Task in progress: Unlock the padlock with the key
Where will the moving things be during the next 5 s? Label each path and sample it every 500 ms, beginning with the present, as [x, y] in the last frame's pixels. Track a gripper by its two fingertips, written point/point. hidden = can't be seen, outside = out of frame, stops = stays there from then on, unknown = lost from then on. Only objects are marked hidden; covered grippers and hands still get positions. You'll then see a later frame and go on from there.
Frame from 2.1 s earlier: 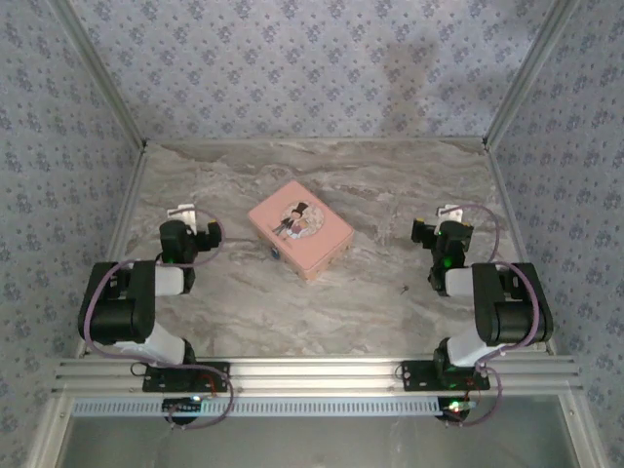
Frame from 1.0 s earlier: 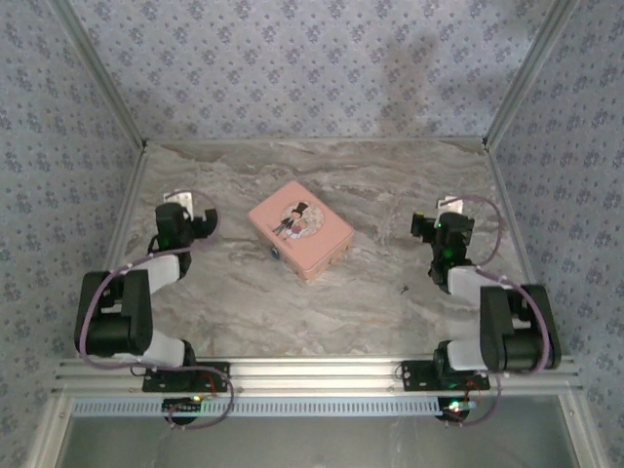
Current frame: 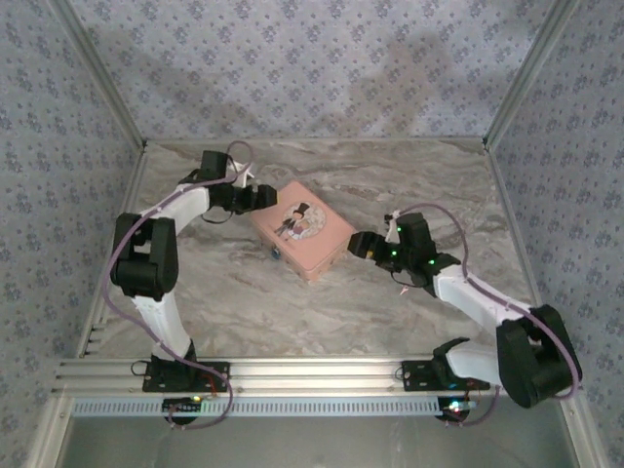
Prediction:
pink tin box: [300, 230] [306, 234] [309, 230] [312, 226] stops
small blue padlock: [275, 254] [292, 263] [304, 262] [311, 258] [315, 258] [315, 258] hidden hidden hidden hidden hidden
small silver key: [404, 289] [404, 289] [404, 289] [404, 289] [404, 289] [404, 289] [404, 289] [404, 289] [402, 274] [399, 255] [396, 236]
robot's left gripper: [261, 206]/[278, 201] [264, 226]/[282, 223] [264, 236]/[285, 231] [271, 235]/[293, 229] [258, 235]/[283, 230] [298, 264]/[323, 268] [319, 275]/[343, 282] [318, 276]/[342, 283] [318, 277]/[342, 283] [318, 276]/[342, 283] [310, 259]/[335, 264]
robot's right gripper: [349, 244]/[368, 253] [337, 234]/[353, 244] [336, 206]/[350, 215] [342, 205]/[359, 214] [379, 214]/[400, 224] [399, 269]/[418, 277] [398, 281]/[412, 287] [399, 285]/[412, 290] [406, 286]/[407, 286] [405, 276]/[406, 277] [402, 244]/[403, 244]

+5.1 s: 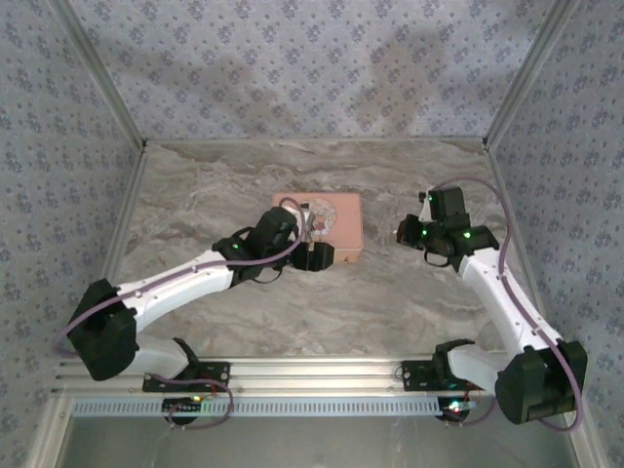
small silver key: [396, 232] [382, 221] [369, 210] [355, 199] [354, 199] [353, 199] [348, 199] [343, 215] [342, 219] stops
robot's left gripper: [307, 250]/[332, 254] [310, 216]/[329, 218] [333, 200]/[345, 202] [344, 200]/[353, 203] [348, 202]/[352, 204] [350, 204]/[350, 204] [343, 205]/[343, 205] [335, 220]/[335, 220] stops
robot's right gripper: [400, 232]/[401, 232] [382, 205]/[383, 205] [363, 196]/[363, 196] [358, 199]/[358, 199] [356, 199]/[357, 199] [357, 201]/[357, 201] [371, 209]/[380, 212] [368, 208]/[376, 210] [347, 212]/[353, 210] [341, 217]/[346, 216] [342, 220]/[345, 219]

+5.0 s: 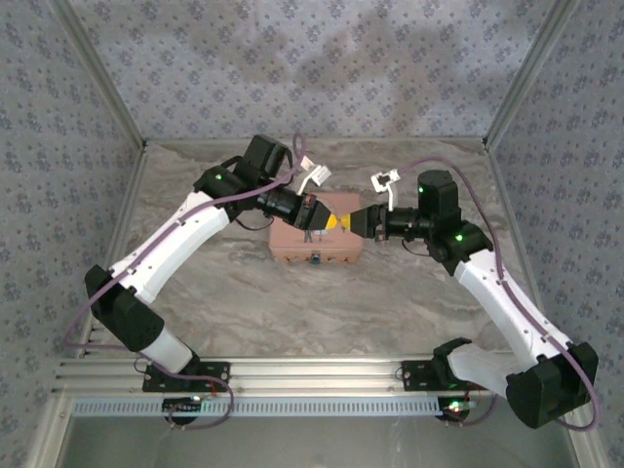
small silver key: [341, 221] [341, 220] [352, 211] hidden [334, 181] [332, 183] [329, 183] [316, 183] [305, 188] [305, 194] [316, 192]
robot's left gripper: [334, 224]/[334, 224] [331, 220]/[332, 220] [295, 206]/[314, 199] [306, 195]/[318, 182] [318, 188]/[328, 172] [324, 183]/[330, 171] [326, 179]/[328, 175] [321, 174]/[321, 174] [299, 177]/[299, 177] [301, 191]/[301, 191] [315, 176]/[315, 176]
robot's right gripper: [341, 220]/[345, 219] [344, 220]/[344, 220] [355, 214]/[356, 214] [348, 198]/[348, 197] [331, 189]/[332, 189] [329, 187]/[330, 186] [328, 186]/[328, 185] [324, 195]/[336, 184] [360, 197]/[376, 190] [351, 190]/[361, 193] [337, 180]/[340, 184]

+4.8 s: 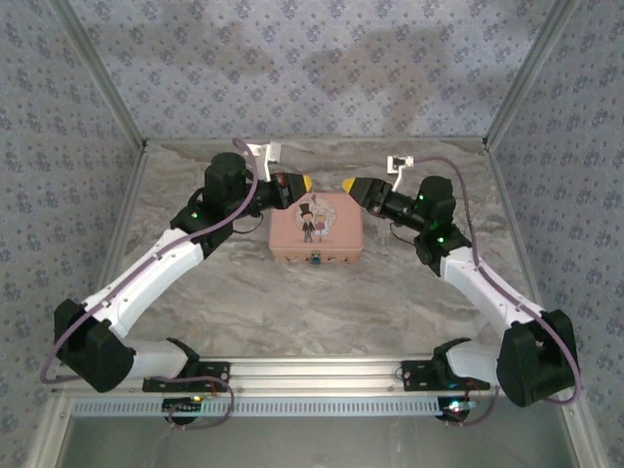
small silver key: [313, 194] [321, 188] [321, 187] [321, 187] [321, 186] [322, 186] [324, 185] [338, 186] [353, 183] hidden hidden
robot's left gripper: [310, 181]/[310, 181] [320, 175]/[320, 175] [321, 173]/[321, 173] [321, 173]/[321, 173] [322, 173]/[322, 173] [322, 174]/[322, 174] [320, 177]/[325, 176] [292, 182]/[306, 177] [283, 253]/[305, 247] [286, 253]/[309, 247] [276, 238]/[301, 231]
robot's right gripper: [343, 183]/[348, 188] [330, 178]/[330, 180] [324, 182]/[324, 183] [322, 183]/[321, 184] [322, 182]/[322, 183] [324, 183]/[324, 183] [326, 186]/[326, 186] [338, 189]/[339, 189] [364, 189]/[365, 189] [361, 178]/[361, 178] [354, 179]/[354, 179]

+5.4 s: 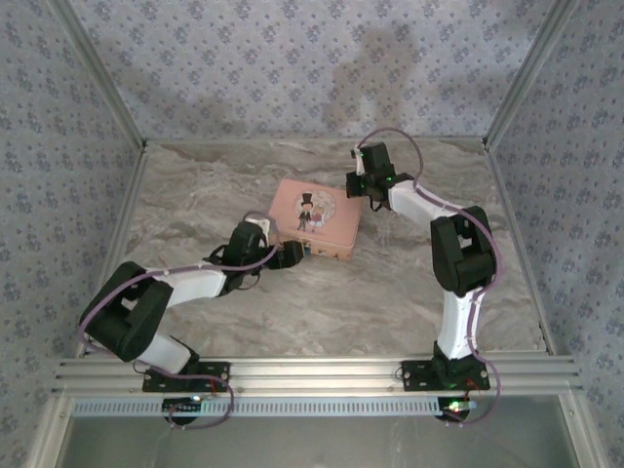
pink tin box: [314, 218] [314, 218] [316, 215] [320, 214] [324, 213] [325, 211] [320, 211] [317, 212] [316, 214] stops
small blue padlock: [306, 250] [306, 250] [311, 247] [319, 246] [327, 245] [329, 242] [320, 241] [315, 242] stops
robot's left gripper: [274, 251]/[300, 248] [293, 249]/[317, 257] [301, 248]/[324, 258] [314, 247]/[334, 258] [324, 248]/[340, 257] [326, 245]/[340, 251] [317, 242]/[336, 248] [312, 245]/[325, 249] stops

